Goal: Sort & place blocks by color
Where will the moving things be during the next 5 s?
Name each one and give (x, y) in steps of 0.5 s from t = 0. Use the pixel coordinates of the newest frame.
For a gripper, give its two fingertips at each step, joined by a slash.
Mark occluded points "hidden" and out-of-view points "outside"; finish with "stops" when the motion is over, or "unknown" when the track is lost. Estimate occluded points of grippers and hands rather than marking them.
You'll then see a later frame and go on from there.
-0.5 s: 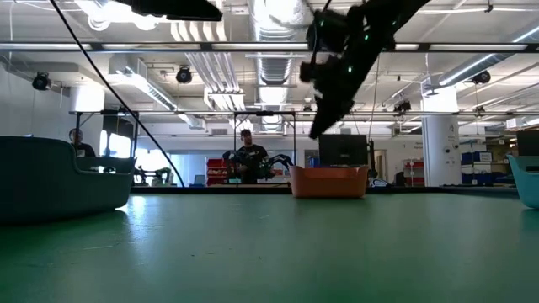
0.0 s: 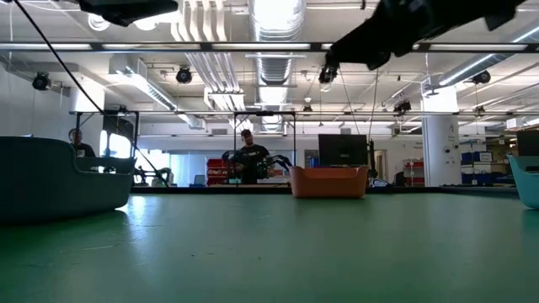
robot's left gripper: (177, 2)/outside (150, 40)/(146, 36) (130, 53)/(128, 50) (125, 32)/(124, 31) stops
robot's right gripper: (330, 50)/(327, 56) (382, 48)/(378, 52) (410, 43)/(405, 46) (431, 42)/(426, 45) (442, 45)/(440, 45) (446, 59)/(446, 59) stops

